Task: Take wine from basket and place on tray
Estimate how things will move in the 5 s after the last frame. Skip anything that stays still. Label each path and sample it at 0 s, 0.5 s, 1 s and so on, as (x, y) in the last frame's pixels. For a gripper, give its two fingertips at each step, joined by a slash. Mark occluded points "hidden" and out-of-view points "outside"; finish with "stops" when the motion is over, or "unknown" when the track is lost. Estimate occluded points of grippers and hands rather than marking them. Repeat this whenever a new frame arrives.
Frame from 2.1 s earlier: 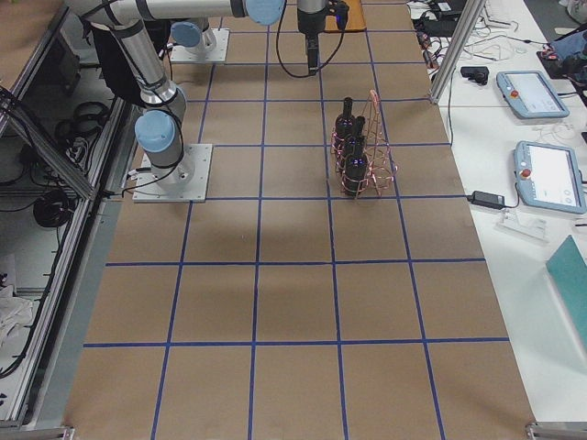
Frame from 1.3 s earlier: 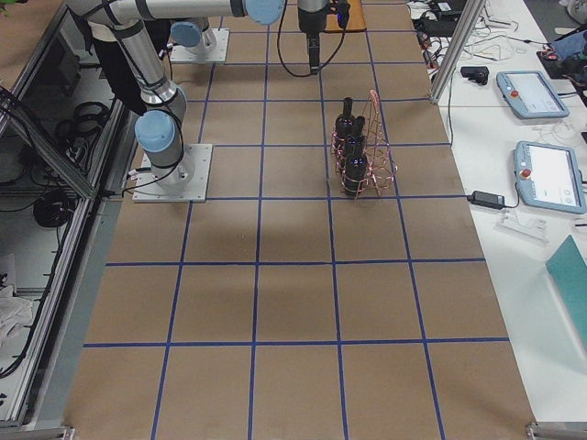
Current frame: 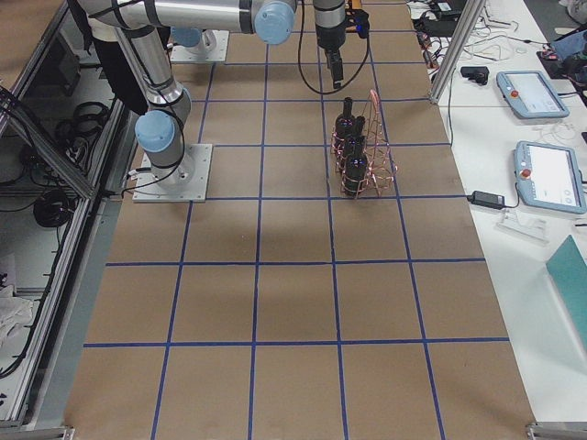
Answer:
robot's right gripper: (332, 69)/(337, 88) (349, 94)/(358, 112) (354, 108)/(365, 123) (351, 115)/(361, 131) (352, 122)/(361, 137) (352, 123)/(359, 138) (351, 125)/(358, 139) stops

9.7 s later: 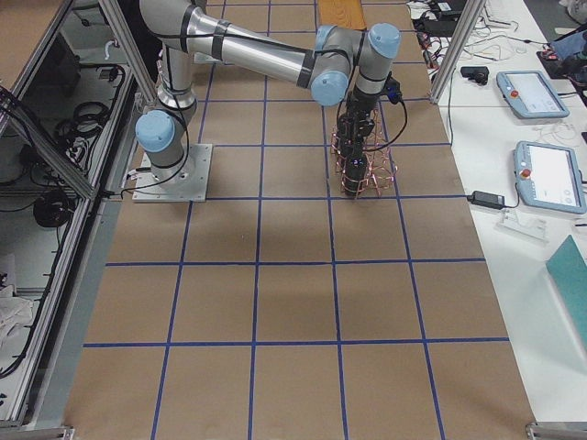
dark wine bottle: (354, 148) (354, 148) (354, 148) (354, 148) (354, 148) (354, 148) (354, 147) (351, 136) (344, 117) (332, 90) (321, 66)
robot's right gripper: (350, 124)/(357, 139) (346, 126)/(352, 139) (348, 128)/(354, 140) (351, 127)/(357, 139) (353, 129)/(357, 137) (354, 130)/(357, 137) (354, 129)/(357, 136) (353, 120)/(357, 127) (339, 93)/(342, 100) (326, 57)/(329, 63) (316, 38)/(317, 44)

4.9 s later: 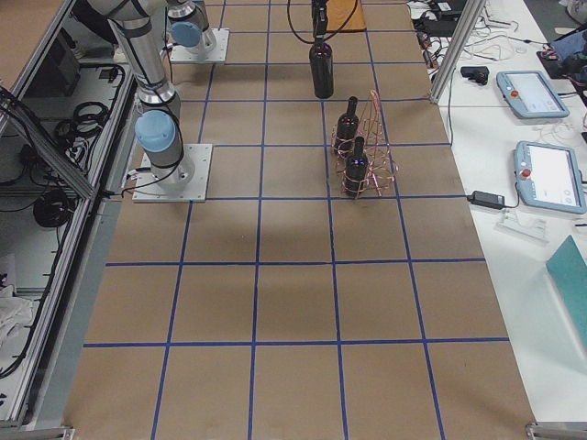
dark wine bottle: (321, 67) (319, 62) (316, 57) (306, 59) (295, 60) (285, 62) stops
robot's left gripper: outside outside outside outside outside outside outside outside outside outside/(298, 6) (289, 17)/(293, 30)
robot's right gripper: (317, 39)/(318, 45) (314, 32)/(314, 38) (312, 35)/(312, 40) (304, 41)/(303, 47) (291, 42)/(290, 47) (283, 41)/(282, 46) (285, 36)/(282, 47) (297, 31)/(295, 46) (326, 48)/(326, 64) (335, 62)/(336, 77) (334, 51)/(334, 68)

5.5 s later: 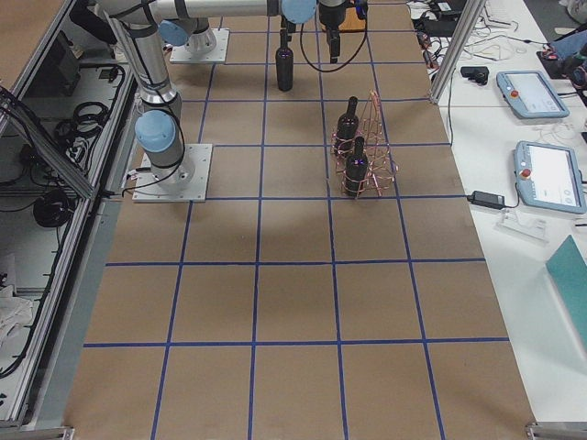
dark wine bottle: (284, 64) (284, 64) (285, 65) (285, 66) (295, 57) (310, 40) (324, 23) (333, 10) (338, 5) stops
robot's left gripper: (284, 29)/(289, 41) (283, 32)/(288, 44) (282, 35)/(287, 45) (282, 39)/(285, 46) (283, 39)/(285, 44) (298, 22)/(299, 26) outside outside outside outside outside
robot's right gripper: (330, 43)/(333, 62) (320, 46)/(325, 64) (315, 45)/(319, 63) (315, 47)/(318, 65) stops

